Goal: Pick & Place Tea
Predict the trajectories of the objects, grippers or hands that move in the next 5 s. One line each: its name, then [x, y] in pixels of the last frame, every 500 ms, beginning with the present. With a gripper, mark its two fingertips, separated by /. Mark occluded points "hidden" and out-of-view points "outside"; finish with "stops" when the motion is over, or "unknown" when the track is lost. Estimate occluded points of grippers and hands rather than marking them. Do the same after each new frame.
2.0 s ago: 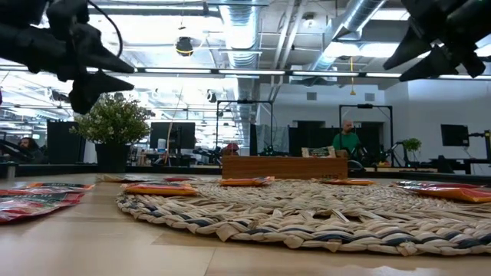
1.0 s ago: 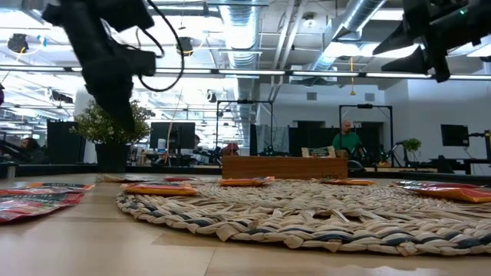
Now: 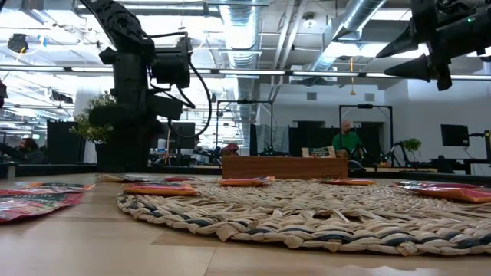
beige tea packet: [127, 179] [127, 179] [131, 169] [134, 131] [218, 56] [283, 60] [301, 73] [301, 74] stops
robot's left gripper: [144, 172]/[137, 173] [144, 177]/[135, 178] [136, 185]/[133, 185] [108, 154]/[108, 154] [232, 41]/[232, 41] [296, 63]/[296, 63] [301, 67]/[301, 67] stops
robot's right gripper: [376, 57]/[384, 72] [376, 58]/[384, 72] [376, 58]/[384, 72] [376, 54]/[383, 71] [365, 36]/[369, 56] [329, 34]/[331, 53] [314, 52]/[320, 67] [304, 61]/[311, 74] [306, 66]/[307, 67] stops

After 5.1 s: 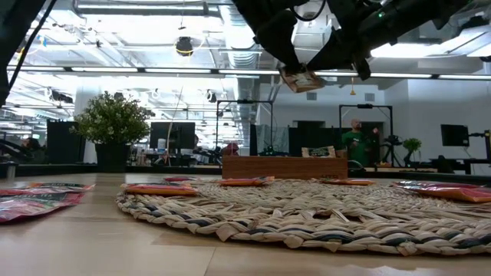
beige tea packet: [302, 78] [302, 75] [298, 76] [305, 74] [307, 73] [308, 72] [308, 73] [307, 74] [307, 81] [312, 110] [315, 128]
robot's left gripper: [299, 67]/[299, 68] [300, 67]/[300, 67] [298, 67]/[298, 67] [303, 65]/[303, 65] [306, 63]/[306, 63] [306, 62]/[306, 62] [307, 62]/[307, 62] [307, 62]/[307, 62] [298, 61]/[300, 66] [242, 100]/[245, 103] [201, 133]/[204, 135]
robot's right gripper: [308, 68]/[308, 68] [309, 60]/[309, 60] [313, 64]/[313, 64] [312, 65]/[318, 74] [309, 61]/[312, 71] [309, 55]/[311, 67] [310, 59]/[310, 60] [309, 61]/[309, 61] [311, 68]/[311, 68] [318, 86]/[318, 86] [314, 120]/[314, 120]

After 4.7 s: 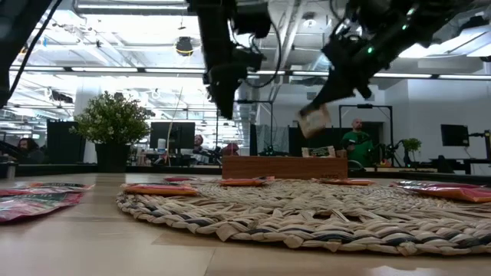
beige tea packet: [314, 121] [315, 133] [317, 145] [318, 150] [318, 149] [317, 150] stops
robot's left gripper: [226, 119]/[229, 121] [182, 129]/[186, 130] [164, 95]/[169, 93] [164, 82]/[170, 78] stops
robot's right gripper: [314, 103]/[314, 103] [315, 123]/[315, 123] [318, 131]/[318, 131] [315, 141]/[315, 141] [317, 134]/[317, 134] [321, 137]/[321, 137] [319, 135]/[319, 135] [316, 144]/[319, 144] [314, 143]/[321, 144] [317, 142]/[321, 143] [315, 135]/[324, 136]

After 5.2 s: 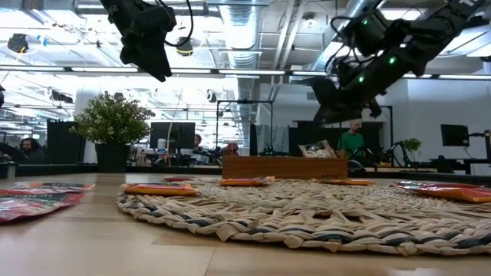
robot's left gripper: [165, 81]/[170, 77] [168, 80]/[173, 75] [171, 78]/[177, 73] [175, 76]/[180, 71] [175, 76]/[180, 71] [176, 75]/[181, 70] [178, 74]/[183, 69] [178, 74]/[183, 68] [179, 73]/[184, 67] stops
robot's right gripper: [315, 120]/[325, 122] [314, 126]/[317, 127] [317, 128]/[317, 128] [314, 141]/[314, 141] [318, 146]/[318, 146] [317, 136]/[317, 136] [321, 144]/[321, 144] [321, 140]/[321, 140] [331, 147]/[331, 147] [328, 158]/[328, 158] [333, 157]/[333, 157]

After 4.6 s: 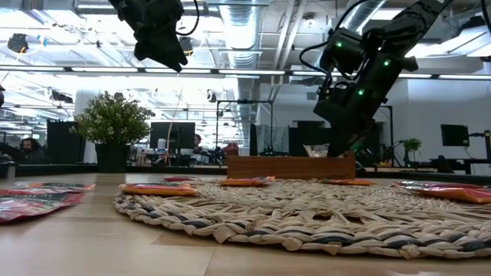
robot's right gripper: [329, 157]/[329, 157] [332, 156]/[332, 156] [326, 140]/[326, 140] [337, 148]/[337, 148] [326, 131]/[326, 131] [323, 150]/[323, 150] [323, 152]/[323, 152] [354, 108]/[354, 108] [352, 155]/[352, 155] [354, 180]/[354, 180] [353, 178]/[353, 178]

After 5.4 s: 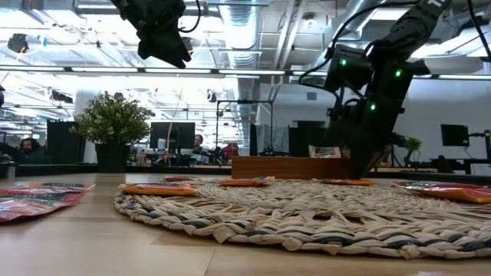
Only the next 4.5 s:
robot's left gripper: [186, 68]/[190, 62] [175, 75]/[179, 68] [176, 73]/[180, 66] [178, 72]/[181, 65] stops
robot's right gripper: [354, 180]/[354, 180] [402, 119]/[402, 119] [440, 134]/[441, 138] [425, 179]/[424, 177] [424, 184]/[424, 181] [438, 178]/[438, 174] [429, 158]/[431, 159] [435, 181]/[434, 179] [442, 195]/[440, 194] [444, 180]/[444, 180]

